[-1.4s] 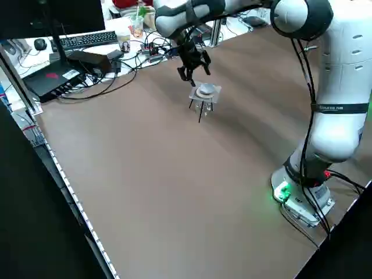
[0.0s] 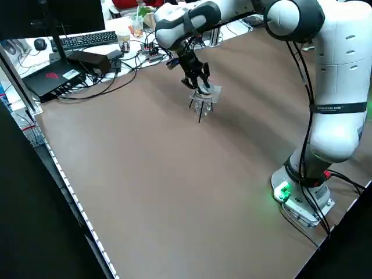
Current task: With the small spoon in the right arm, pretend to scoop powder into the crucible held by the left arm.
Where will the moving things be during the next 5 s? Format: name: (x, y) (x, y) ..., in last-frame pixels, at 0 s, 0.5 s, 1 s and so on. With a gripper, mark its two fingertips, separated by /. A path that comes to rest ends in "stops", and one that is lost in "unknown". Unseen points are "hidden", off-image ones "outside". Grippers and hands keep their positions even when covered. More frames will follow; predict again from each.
small white crucible: (207, 89) (207, 89) (207, 88) (212, 81) (219, 68) (241, 54) (254, 48) (255, 48) (255, 48) (256, 49) (259, 49)
small spoon: (310, 48) (310, 48) (310, 48) (310, 48) (310, 48) (310, 48) (308, 46) (301, 55) (294, 65) (287, 71) (285, 60)
left gripper: (200, 92)/(209, 88) (201, 92)/(207, 88) (202, 91)/(206, 89) (207, 84)/(209, 82) (213, 72)/(215, 70) (237, 57)/(239, 55) (249, 51)/(252, 50) (251, 51)/(254, 50) (252, 51)/(254, 50) (252, 52)/(255, 51) (255, 52)/(258, 51)
right gripper: outside outside outside outside (314, 47)/(319, 45) (316, 44)/(318, 44) (316, 44)/(318, 44) (309, 53)/(312, 53) (302, 64)/(304, 64) (295, 71)/(298, 70) (293, 61)/(295, 60)

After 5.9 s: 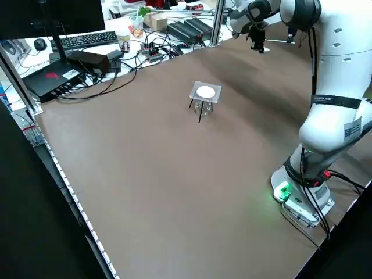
small white crucible: (264, 50) (264, 49) (263, 49) (262, 48) (253, 46) (238, 58) (222, 70) (211, 80) (208, 85) (205, 90) (206, 90)
left gripper: (260, 53)/(263, 52) (260, 52)/(262, 51) (260, 51)/(262, 50) (259, 50)/(261, 49) (250, 49)/(252, 48) (234, 62)/(236, 60) (217, 74)/(220, 72) (205, 84)/(209, 81) (202, 90)/(209, 84) (198, 96)/(209, 86) (198, 89)/(209, 75)
right gripper: (288, 43)/(291, 43) (288, 40)/(290, 40) (287, 37)/(289, 37) (287, 35)/(289, 34) (295, 37)/(297, 36) outside outside outside outside outside outside

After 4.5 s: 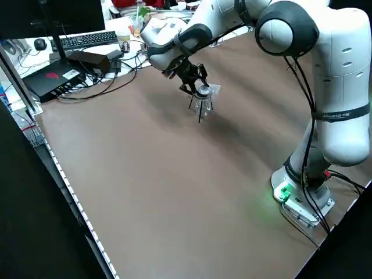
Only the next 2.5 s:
left gripper: (198, 96)/(209, 87) (198, 88)/(209, 75) (191, 67)/(206, 57) outside outside outside

